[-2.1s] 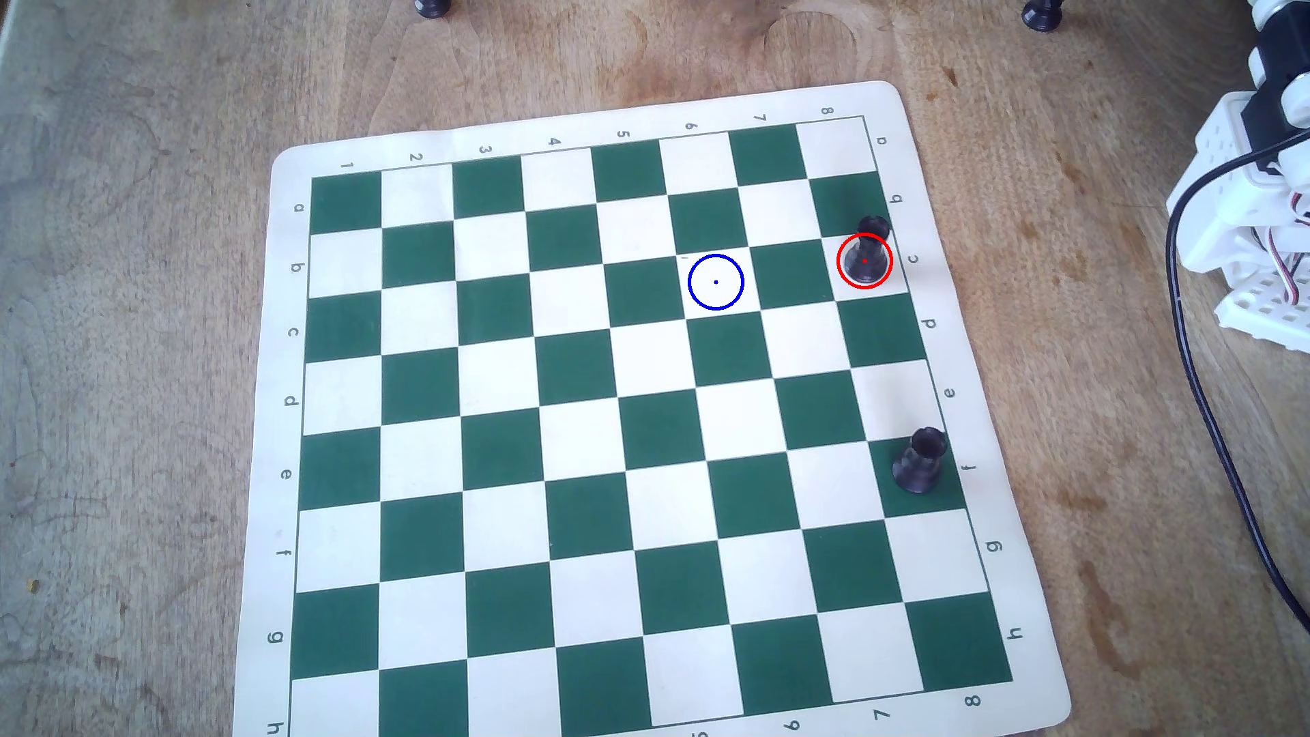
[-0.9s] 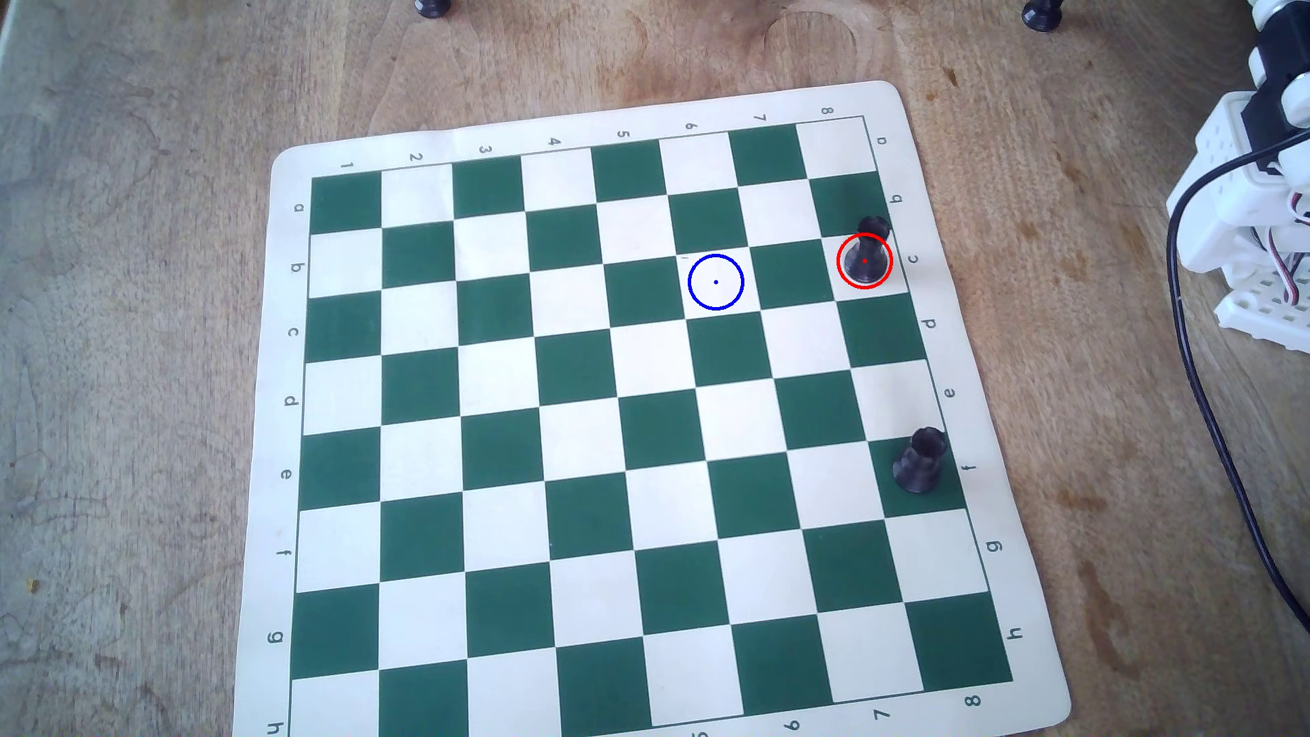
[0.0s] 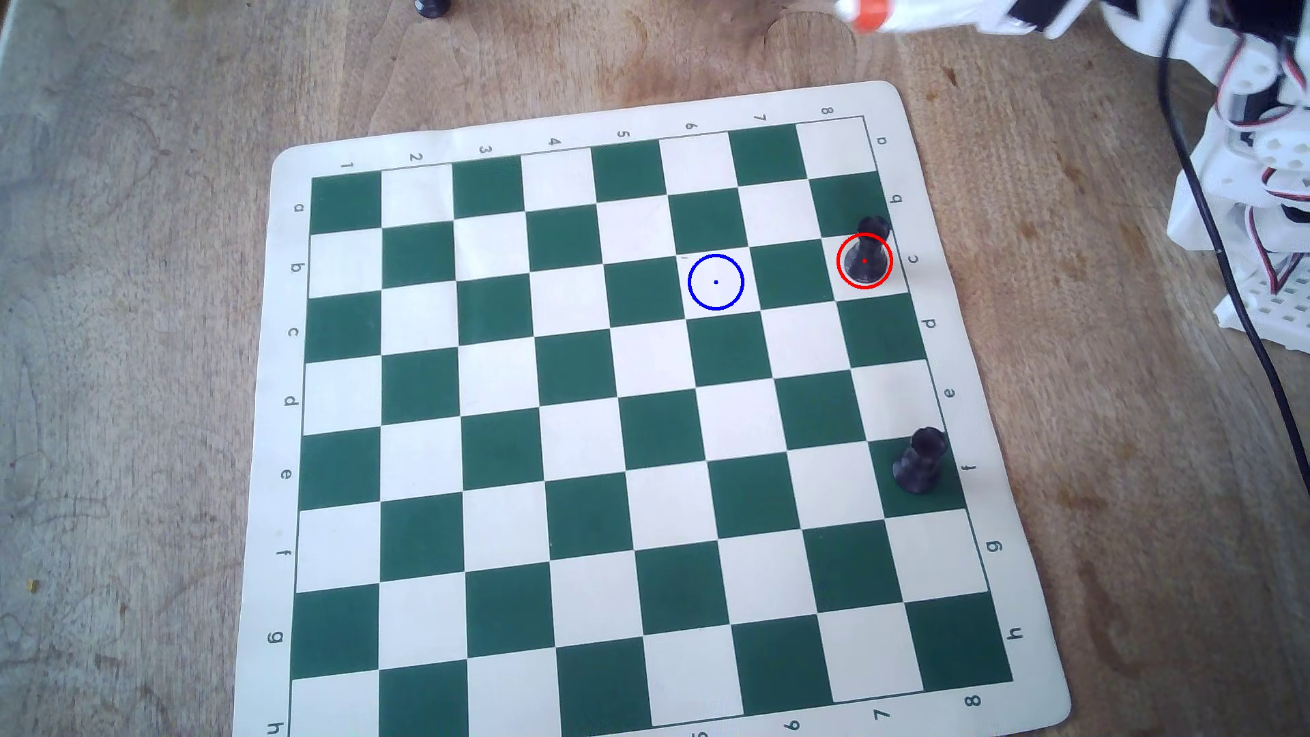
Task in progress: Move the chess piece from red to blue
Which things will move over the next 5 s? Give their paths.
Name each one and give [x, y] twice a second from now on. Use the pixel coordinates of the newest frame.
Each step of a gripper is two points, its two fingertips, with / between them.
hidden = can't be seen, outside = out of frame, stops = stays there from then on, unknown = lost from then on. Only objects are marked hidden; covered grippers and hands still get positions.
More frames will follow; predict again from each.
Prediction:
black chess rook: [868, 250] [868, 250] [868, 250] [868, 250] [868, 250] [868, 250] [868, 250] [870, 246] [872, 243] [874, 240] [881, 178]
gripper: outside [941, 2]/[930, 77] [1051, 91]/[1059, 166] [985, 210]/[995, 274] [899, 213]/[897, 272] [860, 215]/[858, 270] [853, 221]/[851, 273] [835, 218]/[833, 262] [843, 223]/[841, 259] [851, 227]/[851, 237] [880, 168]/[879, 178]

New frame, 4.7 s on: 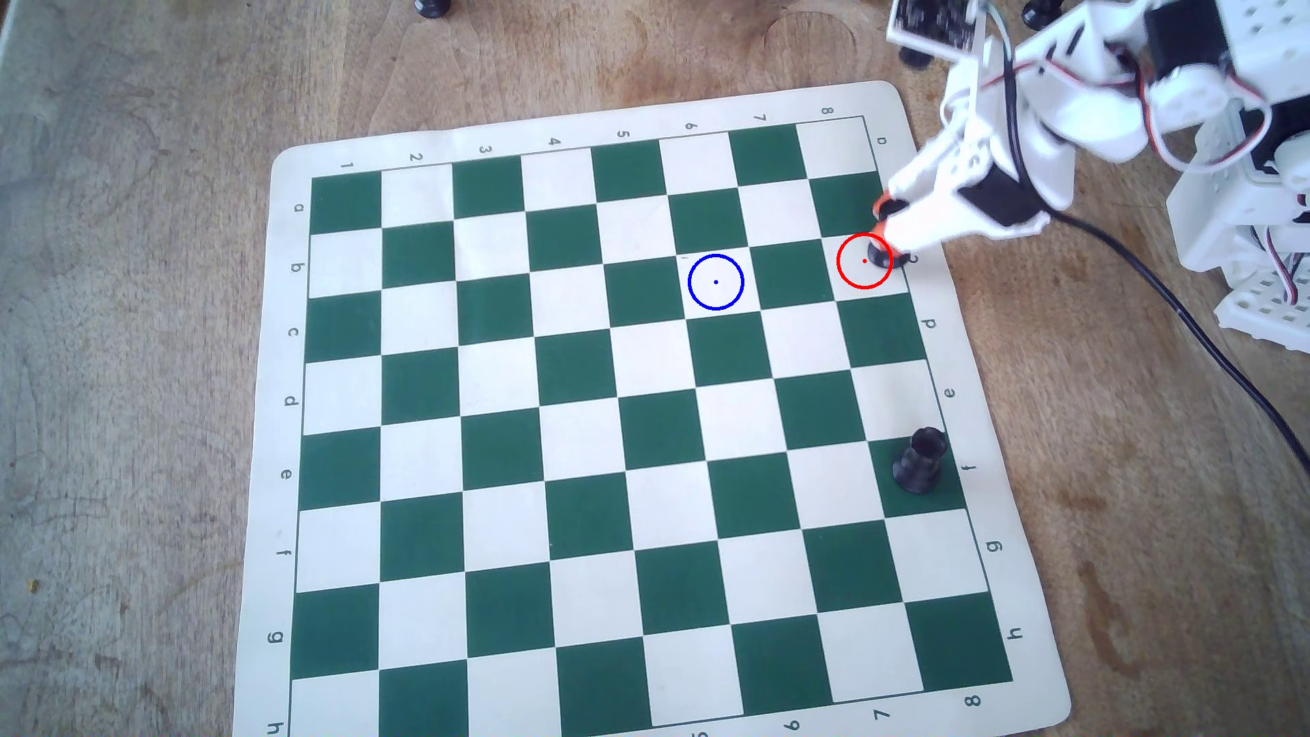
black chess rook: [890, 235] [874, 139] [753, 184] [738, 225] [723, 266] [716, 266] stops
gripper: [865, 221]/[865, 231] [856, 122]/[855, 132] [738, 168]/[736, 178] [719, 232]/[716, 242] [706, 254]/[704, 264] [702, 262]/[701, 272] [690, 254]/[687, 267] [700, 249]/[691, 293] [827, 239]/[827, 241] [962, 169]/[962, 169] outside

